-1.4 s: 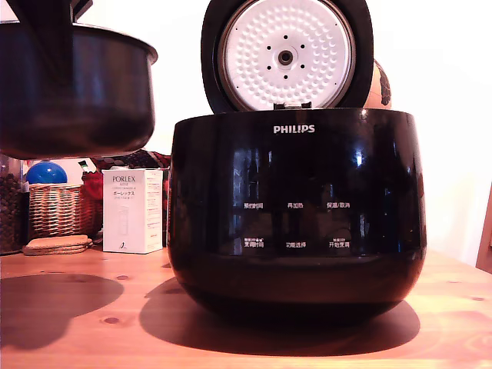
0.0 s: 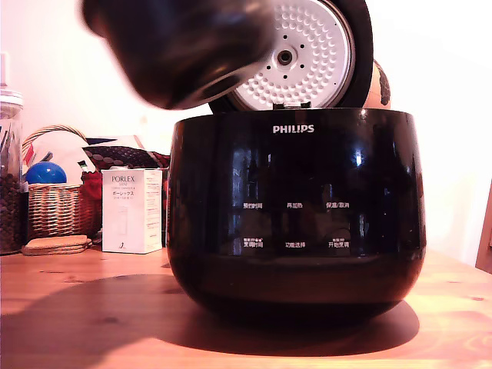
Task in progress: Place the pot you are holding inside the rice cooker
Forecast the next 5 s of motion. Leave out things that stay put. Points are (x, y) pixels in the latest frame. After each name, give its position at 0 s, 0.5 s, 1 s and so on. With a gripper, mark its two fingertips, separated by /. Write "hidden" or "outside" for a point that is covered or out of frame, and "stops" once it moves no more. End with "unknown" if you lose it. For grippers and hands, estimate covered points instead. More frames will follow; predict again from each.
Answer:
dark metal inner pot: (181, 37) (216, 50) (251, 63) (286, 75) (280, 79) (280, 85) (283, 93) (287, 101) (289, 105) (289, 105) (289, 113)
black robot gripper: (168, 37)/(174, 32) (206, 53)/(210, 47) (243, 69)/(247, 63) (281, 85)/(284, 78) (276, 88)/(279, 81) (272, 94)/(276, 87) (269, 102)/(274, 94) (266, 109)/(272, 102) (265, 112)/(271, 105) (269, 112)/(273, 105) (274, 110)/(278, 103)

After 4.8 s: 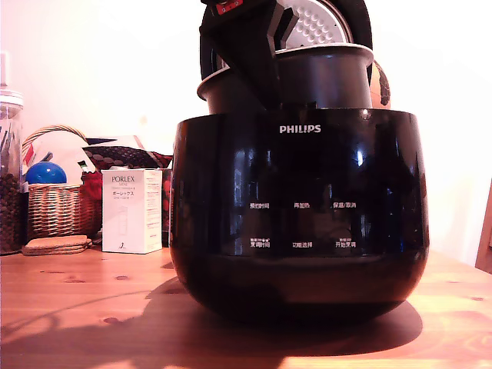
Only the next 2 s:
dark metal inner pot: (288, 106) (290, 124) (292, 142) (294, 161) (294, 161)
black robot gripper: (274, 112)/(278, 105) (274, 108)/(279, 101) (275, 103)/(280, 98) (277, 89)/(283, 86) (236, 69)/(242, 67)

